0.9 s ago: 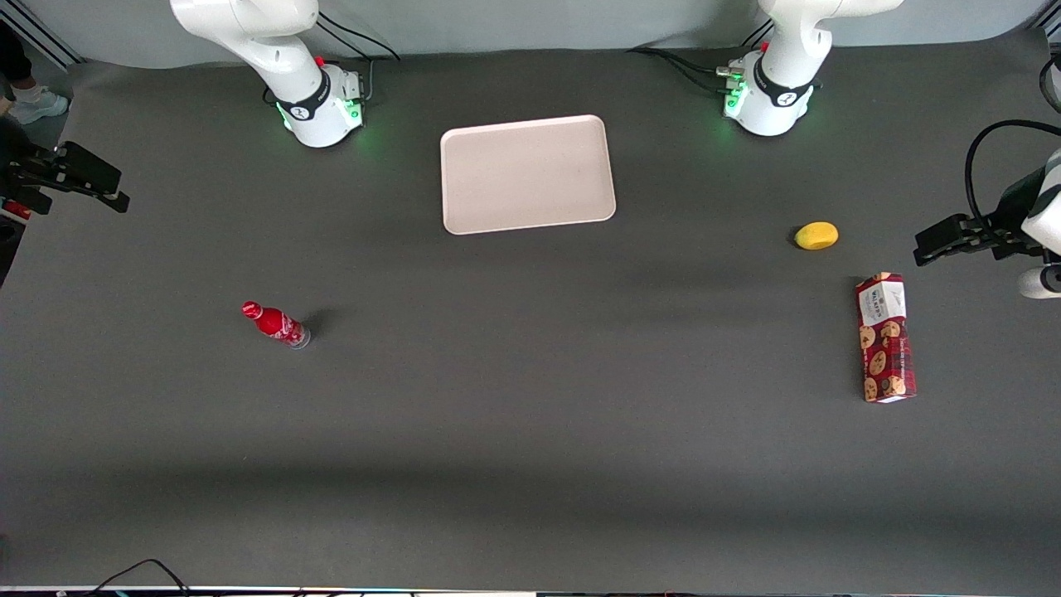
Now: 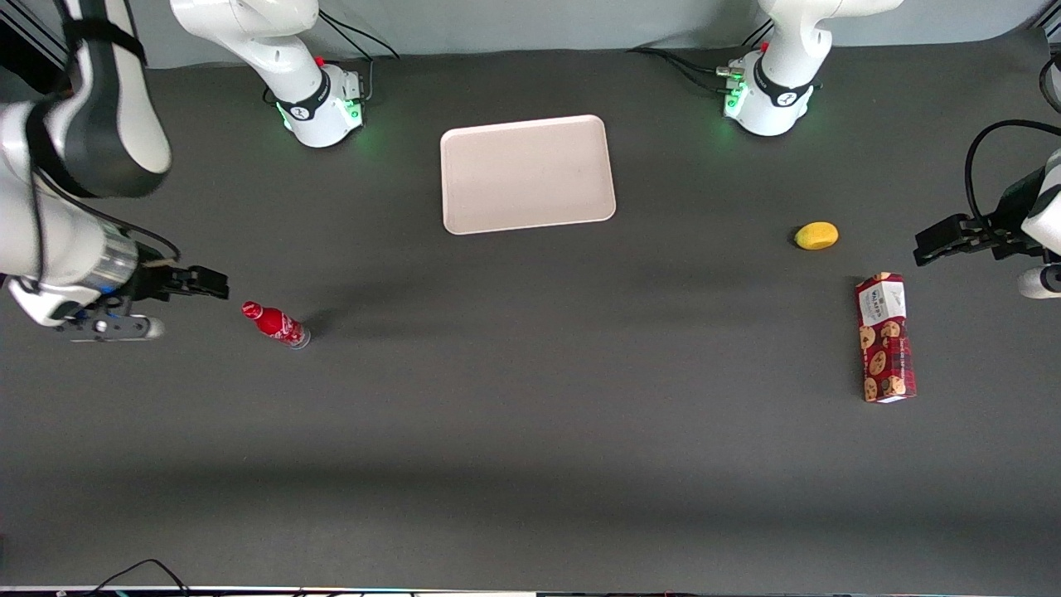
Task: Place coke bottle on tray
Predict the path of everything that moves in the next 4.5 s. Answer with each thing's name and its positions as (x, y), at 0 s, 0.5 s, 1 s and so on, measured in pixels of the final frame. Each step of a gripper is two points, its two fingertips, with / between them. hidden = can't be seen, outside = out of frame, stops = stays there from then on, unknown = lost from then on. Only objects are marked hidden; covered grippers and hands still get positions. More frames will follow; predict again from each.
red coke bottle: (277, 325) (277, 325) (277, 324) (273, 304) (270, 283) (355, 214) (445, 173) (468, 168) stops
gripper: (170, 295)/(224, 294) (227, 308)/(273, 306) (247, 307)/(267, 306) (250, 309)/(265, 308) (220, 287)/(237, 286) (324, 184)/(341, 184) (447, 134)/(462, 134) (456, 138)/(470, 139) (454, 140)/(472, 142) (427, 123)/(476, 127)

